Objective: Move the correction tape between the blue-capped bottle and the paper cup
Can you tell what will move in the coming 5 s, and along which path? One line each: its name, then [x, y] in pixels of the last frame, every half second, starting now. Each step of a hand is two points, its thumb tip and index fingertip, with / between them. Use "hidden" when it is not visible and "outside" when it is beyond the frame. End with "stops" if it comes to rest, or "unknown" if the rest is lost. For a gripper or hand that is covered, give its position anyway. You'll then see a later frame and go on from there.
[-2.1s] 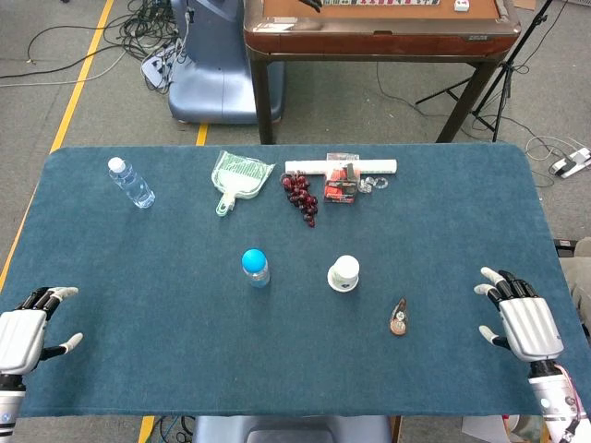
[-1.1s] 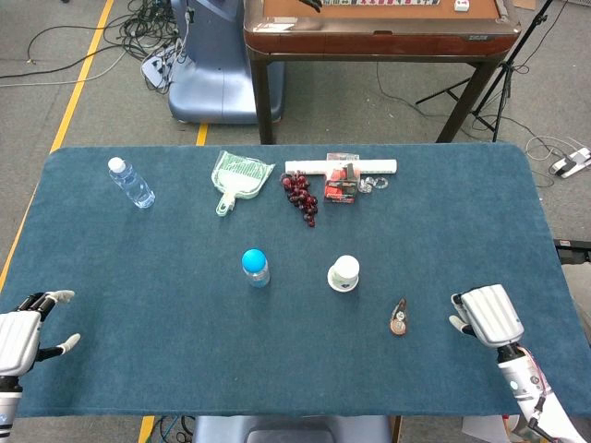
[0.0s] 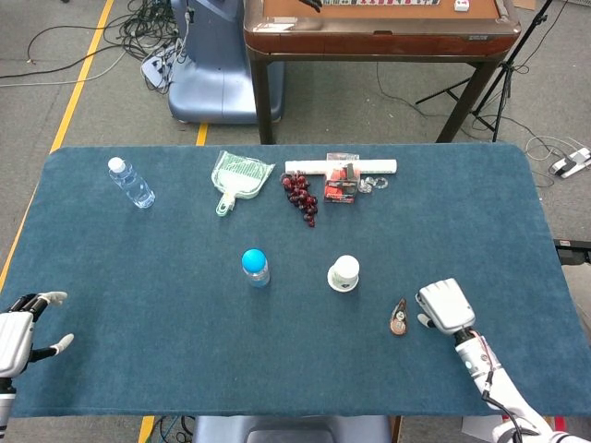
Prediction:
brown correction tape dispenser: [399, 318] [399, 318] [394, 320] [385, 324] [374, 330] [365, 336] [358, 343] [356, 345] stops
left robot hand: [72, 336]/[66, 295] [67, 335]/[61, 294] [65, 335]/[58, 296] [64, 335]/[58, 298] [63, 336]/[57, 300] [63, 335]/[56, 304] [63, 335]/[56, 304] [63, 335]/[57, 305] stops
right robot hand: [419, 317]/[420, 302] [415, 315]/[415, 300] [405, 315]/[404, 301] [393, 318]/[392, 305] [381, 322]/[378, 309] [370, 325]/[367, 313] [360, 330]/[356, 317] [369, 333]/[364, 320] [385, 342]/[379, 329] [384, 351]/[379, 338] [372, 352]/[367, 339]

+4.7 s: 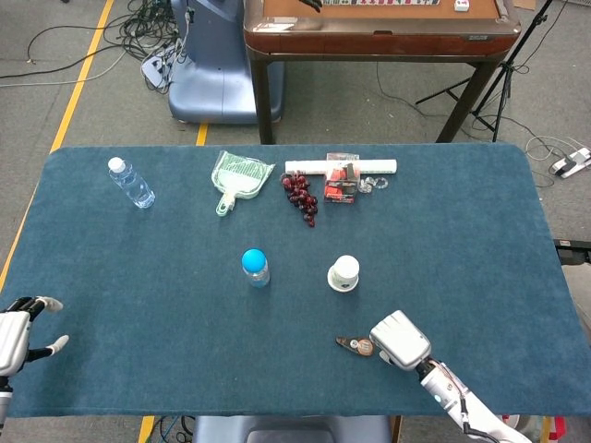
brown correction tape dispenser: [356, 345] [350, 342] [340, 336] [328, 330] [316, 324] [307, 319] [301, 316] stops
right robot hand: [380, 353]/[375, 341] [367, 352]/[361, 339] [357, 344]/[352, 332] [344, 338]/[339, 326] [333, 332]/[327, 320] [323, 327]/[317, 316] [319, 323]/[314, 312] [313, 326]/[308, 314] [303, 331]/[296, 319] [300, 329]/[293, 317] [298, 324]/[292, 311]

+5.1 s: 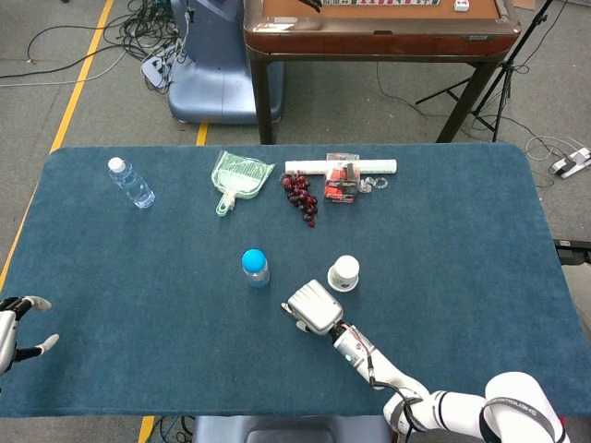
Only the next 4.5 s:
brown correction tape dispenser: [300, 310] [300, 305] [301, 298] [301, 293] [302, 286] [301, 281] stops
left robot hand: [57, 336]/[49, 305] [56, 337]/[49, 306] [56, 337]/[48, 307] [56, 337]/[48, 307] [56, 338]/[48, 307] [55, 337]/[47, 307] [56, 336]/[47, 306] [60, 335]/[52, 308] [66, 336]/[58, 308] [70, 339]/[63, 309]
right robot hand: [297, 323]/[292, 310] [300, 316]/[295, 303] [301, 308]/[298, 295] [301, 302]/[299, 289] [303, 295]/[300, 282] [301, 293]/[297, 280] [296, 299]/[291, 284] [326, 298]/[319, 280] [402, 304]/[396, 278] [466, 317]/[464, 285]

